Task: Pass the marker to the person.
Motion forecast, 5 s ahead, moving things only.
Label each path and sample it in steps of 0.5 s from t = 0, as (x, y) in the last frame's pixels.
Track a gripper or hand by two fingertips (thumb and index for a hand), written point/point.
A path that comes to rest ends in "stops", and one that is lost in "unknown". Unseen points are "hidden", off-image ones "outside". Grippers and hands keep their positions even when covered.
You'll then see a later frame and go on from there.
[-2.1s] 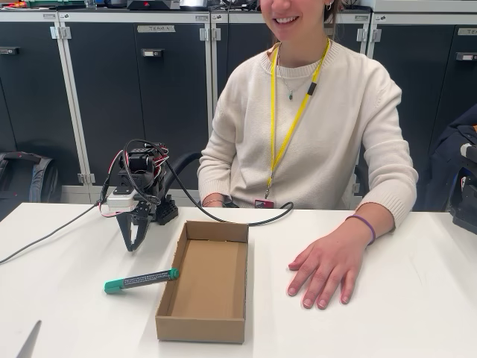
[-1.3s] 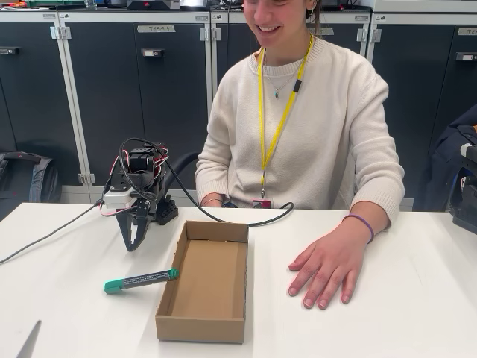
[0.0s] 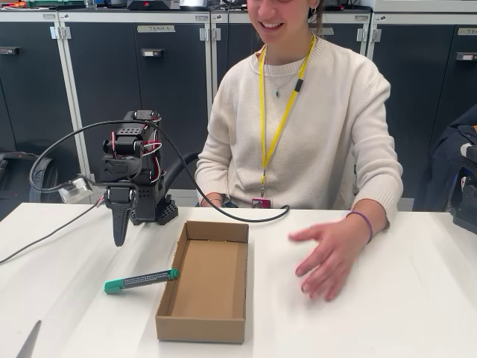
hand on the right: (290, 237)/(298, 274) (368, 213)/(322, 236) (366, 199)/(318, 221) (364, 184)/(314, 206) (365, 174)/(310, 191) (365, 174)/(308, 189) (363, 172)/(306, 186) (360, 170)/(303, 183) (358, 167)/(301, 180) (360, 169)/(303, 180) (362, 171)/(306, 181)
gripper: (121, 249)/(119, 250) (140, 259)/(139, 263) (132, 262)/(129, 266) (136, 267)/(132, 273) (136, 268)/(124, 275) (141, 273)/(128, 282) (139, 274)/(125, 283) (136, 275)/(123, 284) (131, 280)/(118, 289) (133, 282)/(121, 292) (134, 284)/(122, 294)

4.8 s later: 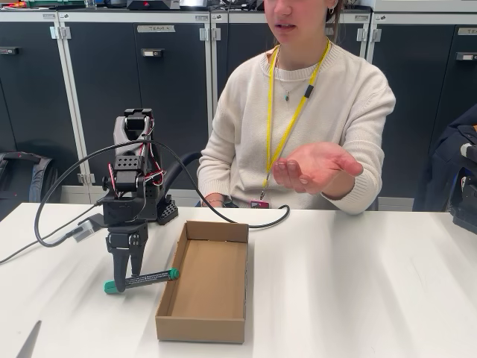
green marker: (142, 280) (142, 271) (143, 262) (143, 252) (136, 234) (130, 217) (141, 196) (153, 163) (159, 142) (173, 149) (204, 123)
hand on the left: outside outside outside outside outside outside outside outside outside (233, 208)/(231, 217) (258, 148)/(264, 159)
hand on the right: (361, 171)/(306, 181) (362, 170)/(306, 180) (362, 169)/(306, 180) (362, 169)/(306, 179) (363, 168)/(307, 178) (364, 167)/(308, 178) (363, 167)/(307, 178) (358, 170)/(301, 182) (356, 170)/(298, 182) (360, 167)/(302, 178) (363, 109)/(323, 112)
gripper: (134, 283)/(121, 294) (133, 285)/(129, 288) (133, 285)/(132, 286) (137, 272)/(136, 272) (134, 256)/(134, 256) (120, 237)/(121, 236) (129, 211)/(129, 210) (153, 172)/(153, 171) (161, 143)/(161, 142) (176, 160)/(177, 158) (212, 129)/(212, 128)

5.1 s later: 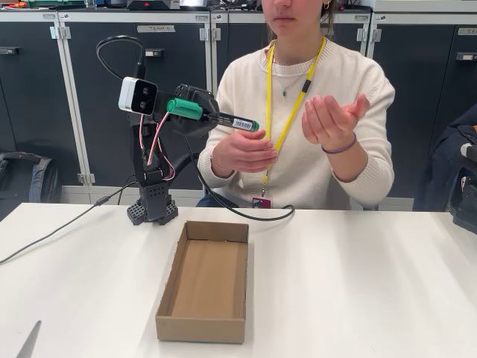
green marker: (211, 116) (245, 71) (240, 129) (230, 154) (220, 179) (224, 189) (231, 196) (232, 207) (264, 223) (299, 215) (301, 183)
hand on the left: (264, 133)/(273, 144) (230, 189)/(260, 221) (206, 207)/(248, 237) (205, 212)/(246, 238) (203, 218)/(243, 239) (206, 217)/(242, 236) (211, 214)/(240, 234) (210, 220)/(241, 243) (196, 234)/(234, 253) (219, 241)/(253, 219) (244, 197)/(266, 181)
hand on the right: (364, 95)/(328, 96) (316, 163)/(312, 175) outside outside outside outside outside outside outside outside outside
gripper: (219, 120)/(219, 118) (258, 75)/(258, 73) (252, 137)/(253, 135) (259, 158)/(260, 156) (232, 189)/(233, 188) (230, 199)/(231, 198) (229, 227)/(230, 226) (239, 224)/(240, 223) (235, 233)/(238, 228) (231, 236)/(234, 230) (215, 207)/(215, 207)

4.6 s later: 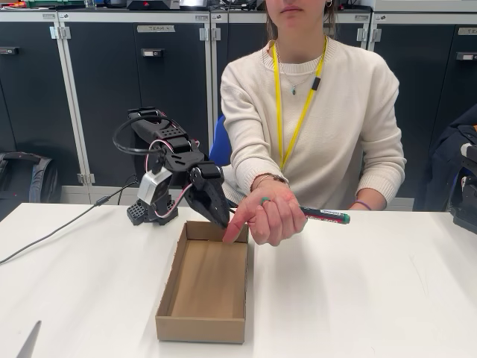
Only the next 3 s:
green marker: (306, 213) (300, 175) (294, 138) (268, 111) (227, 90) (211, 86) (207, 91)
hand on the left: (226, 242)/(259, 210) (248, 186)/(268, 174) (271, 131)/(278, 137) (261, 94)/(262, 104) (228, 68)/(228, 73) (223, 59)/(220, 70) (224, 64)/(223, 73)
gripper: (227, 225)/(228, 223) (212, 205)/(212, 205) (199, 197)/(199, 197) stops

